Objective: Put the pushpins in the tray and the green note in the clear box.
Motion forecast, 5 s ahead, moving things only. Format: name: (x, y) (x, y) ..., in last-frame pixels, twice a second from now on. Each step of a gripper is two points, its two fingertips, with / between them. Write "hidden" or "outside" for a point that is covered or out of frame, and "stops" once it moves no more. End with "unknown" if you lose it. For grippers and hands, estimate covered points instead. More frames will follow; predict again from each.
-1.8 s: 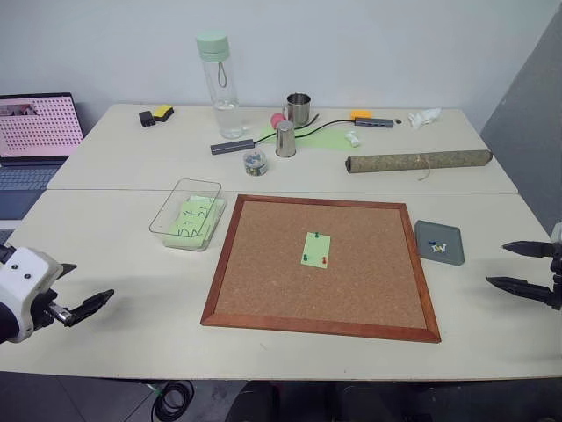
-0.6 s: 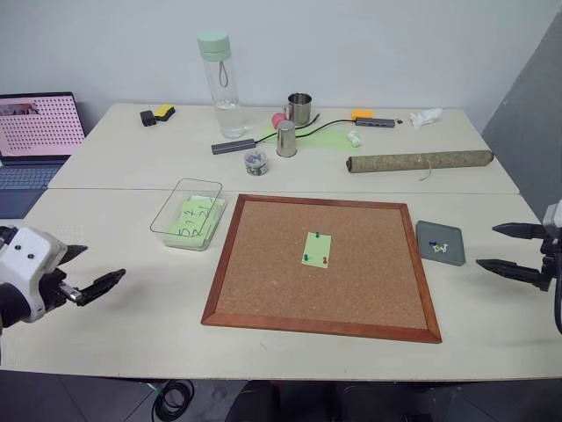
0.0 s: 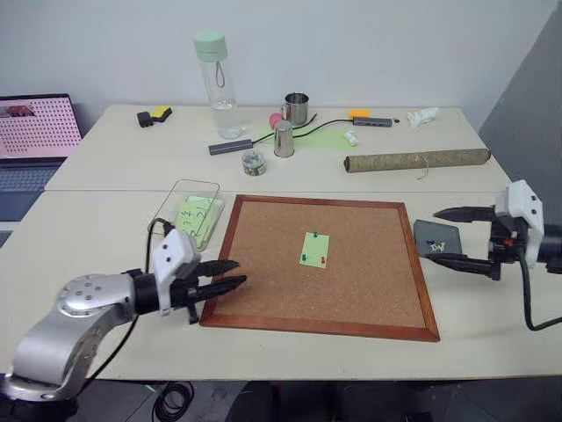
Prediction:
dark teal pushpin: (316, 235) (316, 235) (316, 235) (316, 235) (316, 235) (317, 231) (320, 221) (356, 222) (413, 229) (425, 230) (425, 230)
left gripper: (240, 264)/(248, 278) (289, 276)/(290, 279) stops
right gripper: (433, 215)/(424, 256) (364, 209)/(357, 250) (339, 214)/(331, 245) (317, 221)/(309, 239) (313, 228)/(310, 235) (313, 227)/(312, 230) (317, 217)/(316, 221) (353, 218)/(352, 222) (411, 225)/(410, 229) (420, 214)/(408, 231) (364, 227)/(353, 255)

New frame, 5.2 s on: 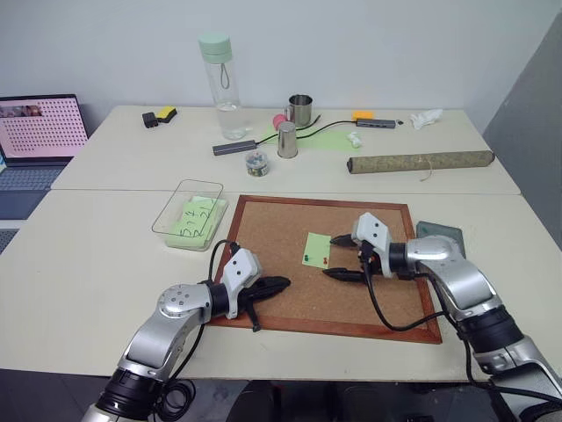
red pushpin: (324, 259) (324, 259) (323, 259) (323, 252) (323, 244) (339, 237) (411, 241) (443, 241) hidden (443, 241) (443, 241)
right gripper: (329, 241)/(322, 271) (323, 251)/(320, 266) (321, 256)/(320, 260) (321, 250)/(320, 252) (321, 241)/(320, 244) (336, 235)/(336, 237) (409, 238)/(408, 241) (430, 224)/(417, 239) (337, 226)/(331, 254) (304, 242)/(299, 263) (301, 256)/(300, 258)

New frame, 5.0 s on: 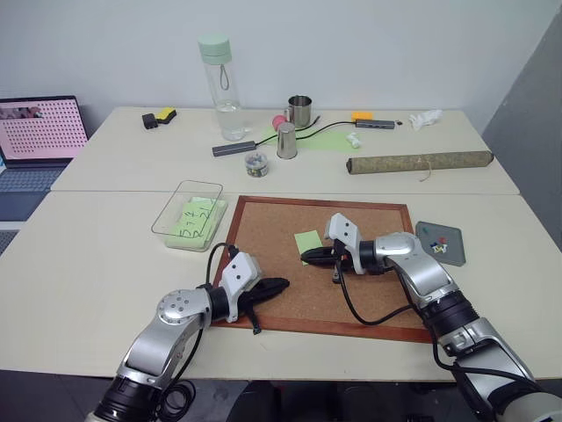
green note: (310, 247) (314, 237) (319, 225) (318, 224) (316, 227) (314, 229) (313, 230) (312, 230) (312, 231) (312, 231) (282, 221)
green pushpin: (306, 258) (308, 247) (314, 243) (315, 246) (314, 250) (313, 254) (364, 245) (415, 235) (440, 233) (432, 239) (435, 241)
left gripper: (289, 280)/(290, 283) (287, 275)/(288, 279) (283, 251)/(293, 255) (296, 237)/(307, 241) (309, 229)/(316, 231) (319, 222)/(321, 224) (318, 222)/(321, 224) (318, 222)/(320, 224) (319, 222)/(321, 224) (319, 221)/(321, 224) (290, 212)/(292, 214)
right gripper: (301, 256)/(300, 258) (304, 245)/(303, 248) (310, 241)/(310, 245) (311, 244)/(311, 248) (311, 249)/(311, 252) (310, 252)/(310, 256) (361, 243)/(361, 246) (412, 233)/(411, 236) (438, 230)/(437, 232) (435, 228)/(427, 233) (439, 194)/(412, 220)

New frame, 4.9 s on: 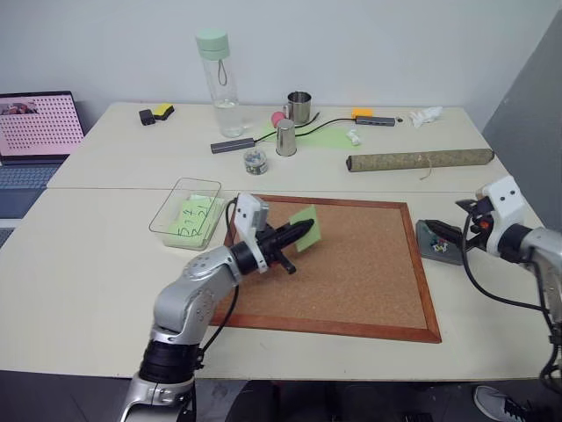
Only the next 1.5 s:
green note: (305, 229) (193, 192) (195, 202) (196, 212)
left gripper: (312, 220)/(314, 222) (201, 183)/(205, 185) (172, 170)/(194, 179) (144, 158)/(184, 173)
right gripper: (455, 202)/(424, 221) (375, 164)/(365, 215) (369, 174)/(360, 223) (362, 184)/(356, 231)

